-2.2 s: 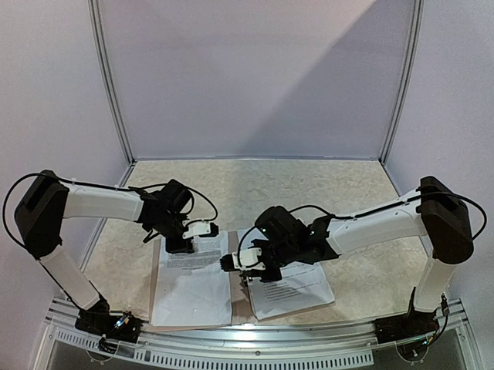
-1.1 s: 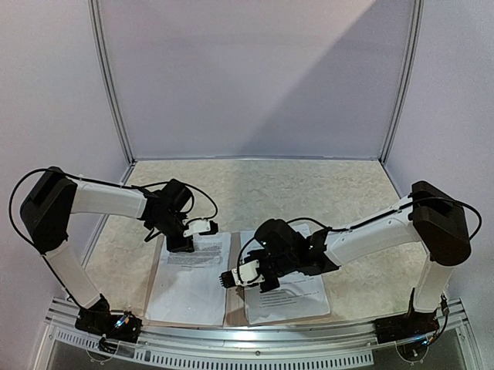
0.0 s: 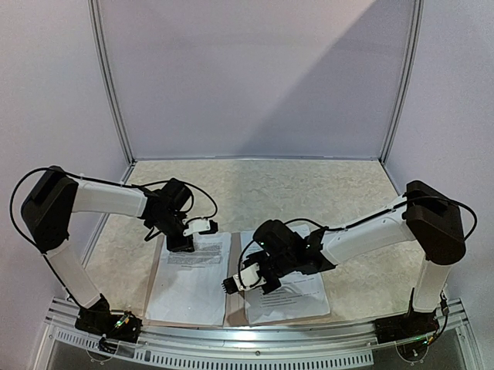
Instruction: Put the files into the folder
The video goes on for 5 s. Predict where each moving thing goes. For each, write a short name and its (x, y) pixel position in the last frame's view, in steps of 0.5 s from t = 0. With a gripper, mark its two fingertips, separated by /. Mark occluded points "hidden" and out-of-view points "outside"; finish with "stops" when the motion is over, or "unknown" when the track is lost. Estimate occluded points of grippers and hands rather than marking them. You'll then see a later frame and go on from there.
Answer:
open tan folder with metal clip: (234, 277) (235, 277) (235, 277) (235, 276) (236, 275) (238, 273) (239, 271) stops
stack of printed white papers: (284, 273) (284, 273) (284, 273) (284, 272) (286, 270) (287, 268) (288, 267) stops
robot's left gripper: (190, 239)/(192, 251) (191, 237)/(192, 249) (196, 230)/(197, 243) (236, 227)/(234, 241) (248, 245)/(237, 256) (250, 254)/(238, 261) (250, 245)/(239, 252) (240, 238)/(231, 246) (237, 241)/(228, 249) (237, 241)/(228, 250) (257, 238)/(245, 246)
robot's right gripper: (241, 285)/(239, 282) (242, 283)/(241, 281) (243, 283)/(242, 281) (244, 284)/(243, 281) (246, 284)/(244, 281) (248, 282)/(247, 279) (249, 279)/(247, 277) (250, 278)/(248, 276) stops

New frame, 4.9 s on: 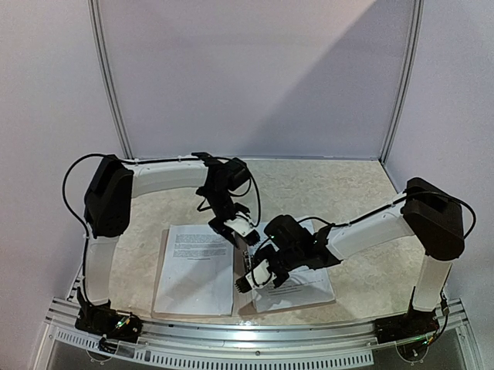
robot's left gripper: (247, 239)/(237, 247) (256, 254)/(244, 260) (254, 250)/(242, 256) (243, 243)/(231, 253) (259, 223)/(250, 235) (208, 199)/(202, 212) (181, 207)/(178, 221) (226, 219)/(224, 233) (259, 189)/(262, 199) (266, 208)/(267, 218) (268, 212)/(269, 221)
robot's right gripper: (253, 278)/(251, 276) (253, 277)/(251, 275) (253, 277)/(251, 274) (261, 274)/(259, 272) (260, 274)/(259, 271) (252, 256)/(251, 247) (314, 220)/(322, 215) (342, 243)/(349, 239) (324, 288)/(330, 282) (315, 314)/(317, 311) (300, 305)/(302, 302)

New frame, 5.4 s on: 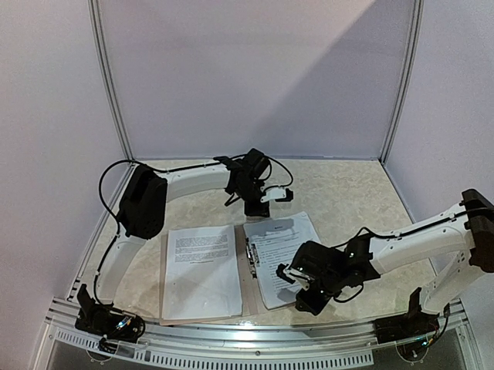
stack of printed white papers: (290, 260) (290, 260) (291, 260) (293, 261) (295, 263) (296, 267) stops
robot's left gripper: (267, 205)/(268, 216) (255, 186)/(256, 198) (239, 221)/(238, 231) (246, 225)/(245, 234) (249, 229)/(248, 239) (250, 234)/(249, 243) (257, 250)/(254, 259) (248, 227)/(246, 239) (214, 222)/(212, 239) (257, 262)/(252, 279) (254, 262)/(252, 271)
robot's right gripper: (297, 308)/(300, 305) (328, 251)/(333, 250) (341, 266)/(344, 265) (338, 268)/(342, 266) (337, 267)/(340, 266) (335, 265)/(338, 264) (339, 248)/(345, 247) (321, 247)/(329, 246) (322, 250)/(328, 249) (324, 248)/(328, 247) (325, 247)/(327, 247)

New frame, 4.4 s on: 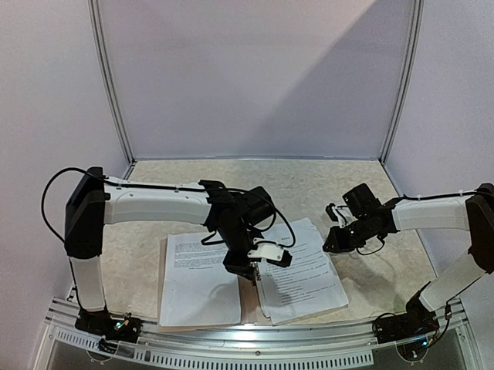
robot's left gripper: (258, 261)/(252, 279) (255, 263)/(253, 272) (250, 256)/(250, 259) (249, 253)/(249, 255) (245, 240)/(244, 248) (247, 237)/(246, 245) (246, 234)/(246, 242) (242, 231)/(242, 239) stops
robot's right gripper: (324, 248)/(328, 247) (325, 247)/(327, 247) (324, 249)/(325, 249) (321, 245)/(321, 245) (319, 242)/(320, 242) (316, 241)/(318, 241) (315, 244)/(318, 244) (313, 241)/(313, 241) (311, 238)/(312, 238) (316, 243)/(318, 244) (314, 246)/(317, 247)

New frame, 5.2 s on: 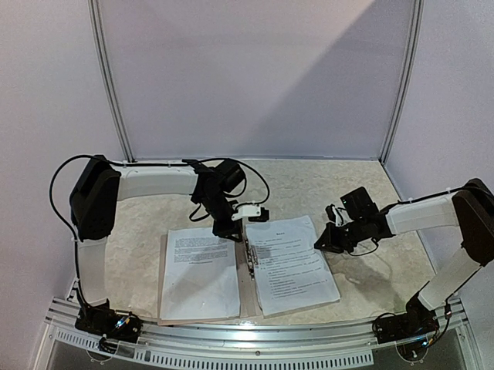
robot's left gripper: (240, 232)/(240, 241) (240, 233)/(239, 241) (239, 232)/(239, 241) (239, 232)/(239, 241) (239, 232)/(239, 241) (239, 232)/(238, 241) (239, 232)/(238, 240) (242, 229)/(242, 237) (245, 225)/(246, 232) (247, 237)/(249, 241) (249, 240)/(250, 243)
robot's right gripper: (316, 245)/(318, 246) (316, 241)/(317, 241) (314, 237)/(315, 237) (310, 233)/(310, 233) (311, 237)/(311, 237) (311, 236)/(313, 236) (323, 224)/(331, 224) (312, 228)/(320, 226) (261, 250)/(268, 250) (257, 261)/(260, 261) (256, 261)/(258, 261)

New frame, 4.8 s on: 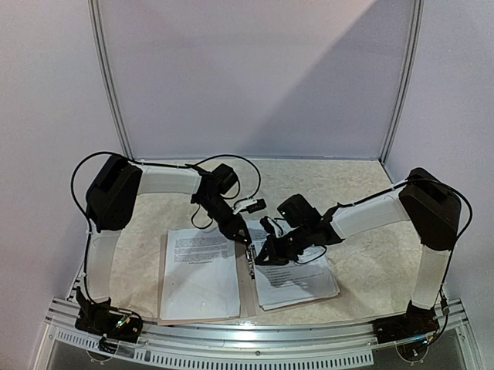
robot's left gripper: (247, 238)/(250, 243) (249, 244)/(250, 247) (252, 254)/(251, 259) (247, 230)/(243, 238) (210, 237)/(211, 244) (208, 243)/(209, 250) stops
robot's right gripper: (256, 262)/(259, 262) (255, 260)/(258, 260) (262, 249)/(266, 249) (266, 241)/(269, 239) (247, 263)/(247, 253) (249, 266)/(249, 262) (245, 264)/(244, 255) (247, 261)/(246, 256) (250, 265)/(250, 261) stops

